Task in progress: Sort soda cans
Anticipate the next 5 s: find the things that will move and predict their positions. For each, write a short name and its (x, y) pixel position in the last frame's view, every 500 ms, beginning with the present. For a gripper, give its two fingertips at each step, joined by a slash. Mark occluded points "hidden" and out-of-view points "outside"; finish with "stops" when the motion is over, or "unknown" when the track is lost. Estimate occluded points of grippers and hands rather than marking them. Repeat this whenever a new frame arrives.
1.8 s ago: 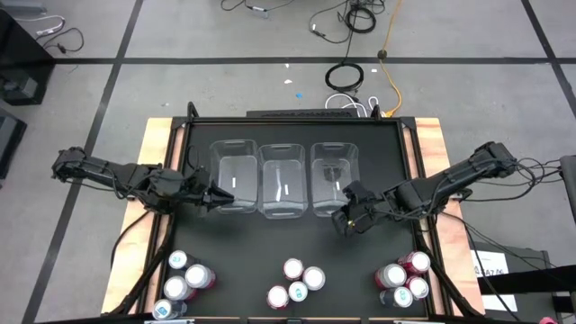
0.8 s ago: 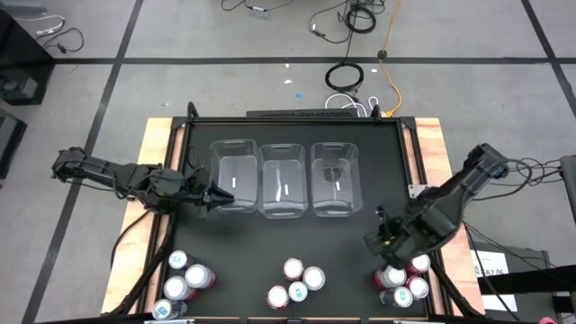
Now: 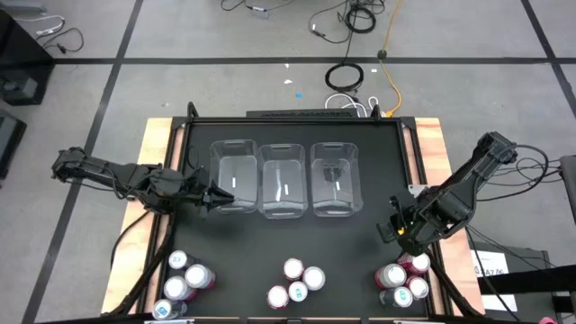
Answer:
right gripper: (400, 245)/(396, 242) (400, 246)/(396, 244) (399, 246)/(395, 243) (399, 246)/(395, 244) (399, 247)/(395, 244) (399, 247)/(395, 244) (399, 247)/(395, 244) (399, 247)/(395, 244) (400, 248)/(393, 244) (398, 260)/(385, 249) (396, 274)/(378, 258)

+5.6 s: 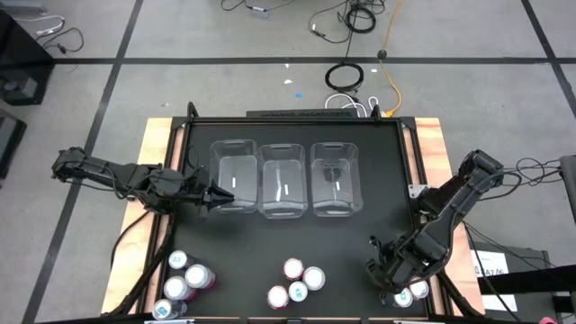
pink bottle with white cap: hidden hidden hidden hidden hidden (373, 265) (364, 256) (350, 236) (335, 216) (328, 195) (320, 183)
right gripper: (393, 287)/(373, 268) (393, 289)/(376, 269) (392, 288)/(377, 270) (391, 287)/(378, 270) (388, 284)/(377, 269) (378, 274)/(368, 259) (371, 265)/(361, 248) (359, 244)/(350, 227) (346, 223)/(339, 206) (339, 202)/(332, 185) (330, 189)/(325, 172)

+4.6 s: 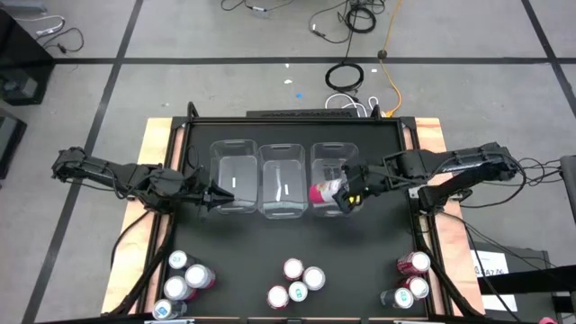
pink bottle with white cap: (327, 191) (319, 181) (302, 171) (286, 162) (289, 165) (292, 169) stops
right gripper: (337, 198)/(331, 181) (328, 187)/(323, 170) (312, 176)/(307, 160) (291, 169)/(289, 154) (289, 171)/(291, 156) stops

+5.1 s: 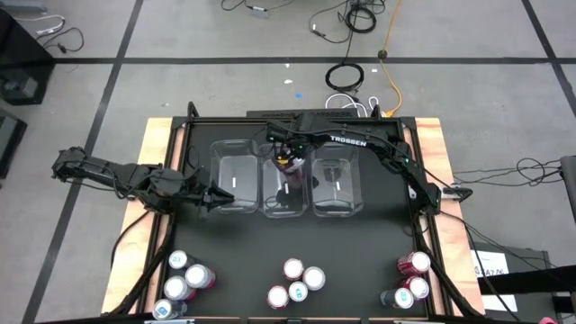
right gripper: (289, 176)/(295, 156) (284, 174)/(298, 152) (285, 168)/(297, 146) (295, 184)/(299, 161) (312, 236)/(308, 214) (346, 268)/(336, 247) (379, 271)/(365, 251) (402, 268)/(385, 250) (416, 271)/(396, 255) (421, 274)/(399, 259) (422, 274)/(400, 260)

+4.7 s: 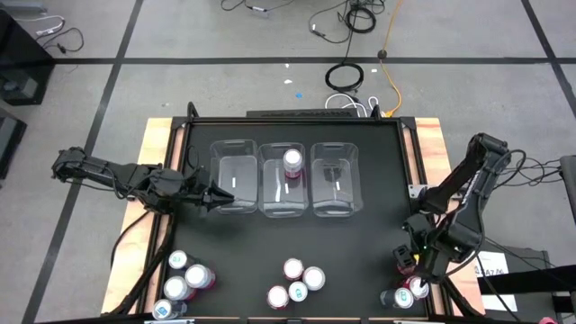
red soda can: (414, 264) (414, 264) (414, 264) hidden hidden hidden hidden hidden hidden (358, 206) (349, 183)
right gripper: (421, 274)/(400, 260) (422, 274)/(400, 260) (422, 274)/(400, 260) (422, 274)/(401, 259) (421, 273)/(403, 259) (420, 272)/(406, 258) (416, 271)/(402, 257) (412, 270)/(398, 257) (390, 243)/(383, 227) (370, 217)/(368, 198) (358, 193)/(355, 174)

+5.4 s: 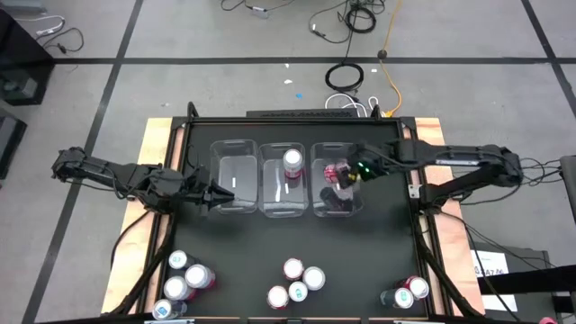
right gripper: (344, 182)/(341, 163) (342, 175)/(343, 157) (340, 169)/(345, 151) (339, 170)/(345, 152) (337, 172)/(346, 150) (335, 171)/(343, 148) (332, 179)/(337, 154) (332, 218)/(328, 195) (349, 258)/(340, 237) (358, 265)/(347, 245) (358, 265)/(347, 245)

